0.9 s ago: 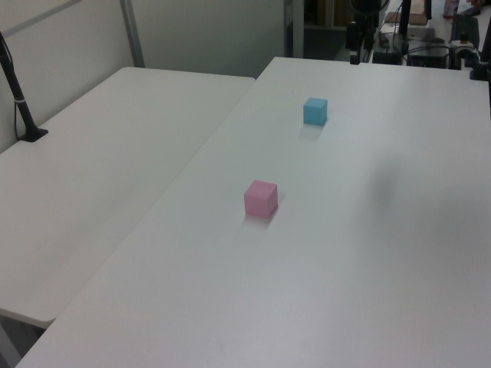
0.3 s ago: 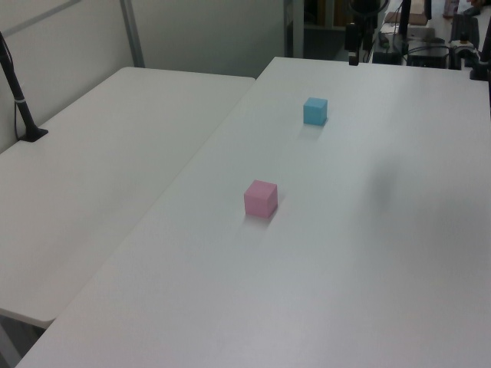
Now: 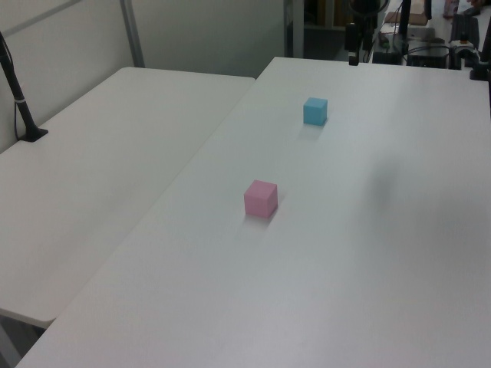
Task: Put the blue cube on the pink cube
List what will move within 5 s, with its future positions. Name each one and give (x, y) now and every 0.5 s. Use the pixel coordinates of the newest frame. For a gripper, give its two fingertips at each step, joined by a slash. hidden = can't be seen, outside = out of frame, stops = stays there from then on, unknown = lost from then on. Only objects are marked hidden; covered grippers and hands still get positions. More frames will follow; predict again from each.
blue cube: (315, 111) (315, 111) (315, 111) (315, 111) (315, 113) (312, 111) (297, 92) (283, 101) (272, 146) (269, 172) (264, 178)
gripper: (366, 51)/(354, 65) (361, 52)/(349, 67) (339, 73)/(326, 87) (325, 92)/(312, 106) (321, 105)/(308, 119) (313, 111)/(304, 121) (304, 72)/(295, 81) (277, 102)/(269, 112) (271, 148)/(262, 161) (270, 177)/(262, 191) (262, 174)/(252, 187)

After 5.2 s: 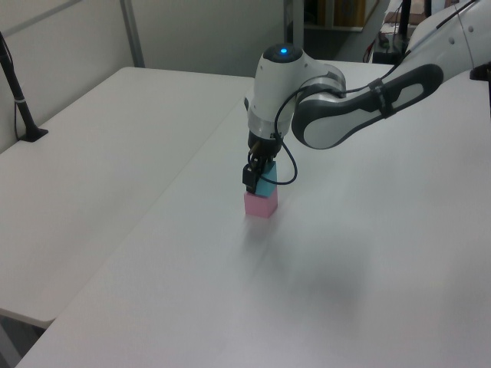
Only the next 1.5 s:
gripper: (262, 177)/(251, 190) (261, 168)/(242, 188) (294, 95)/(273, 109) (357, 49)/(338, 62)

